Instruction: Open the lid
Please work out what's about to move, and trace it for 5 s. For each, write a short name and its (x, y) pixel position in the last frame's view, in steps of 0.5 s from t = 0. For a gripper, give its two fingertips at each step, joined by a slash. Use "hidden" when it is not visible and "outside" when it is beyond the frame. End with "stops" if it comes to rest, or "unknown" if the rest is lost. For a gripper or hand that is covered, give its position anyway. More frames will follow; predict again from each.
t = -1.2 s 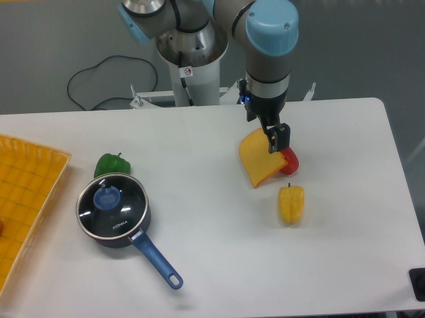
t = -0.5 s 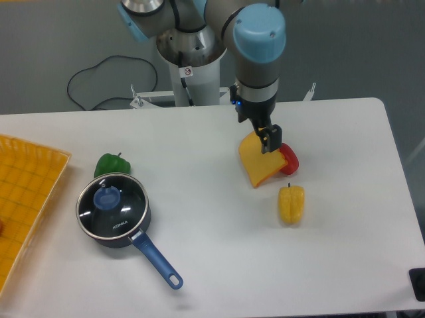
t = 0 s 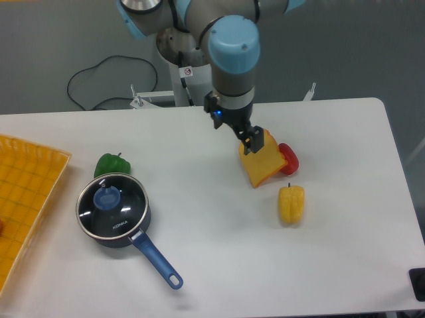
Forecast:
gripper: (248, 151)/(220, 128) (219, 156)/(184, 140) (190, 166)/(153, 157) (158, 180)/(118, 180) (133, 198)/(93, 200) (128, 202)/(91, 205) (128, 201)/(91, 204) (128, 198)/(92, 201) (126, 197)/(89, 201) (124, 199)/(90, 203) (120, 201)/(92, 204)

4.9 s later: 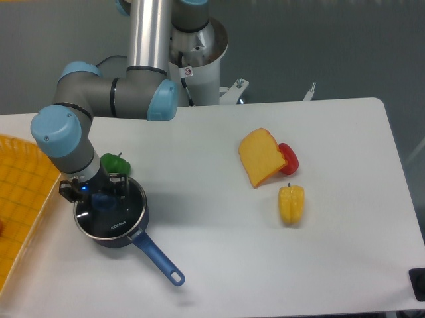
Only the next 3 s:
glass lid with blue knob: (110, 207) (109, 208) (108, 208) (114, 205) (120, 202) (149, 200) (165, 198)
gripper: (121, 201)/(91, 204) (118, 201)/(91, 204) (115, 202)/(92, 205) (112, 202)/(88, 202) (124, 199)/(102, 193) (154, 201)/(133, 191) (175, 200)/(157, 186)

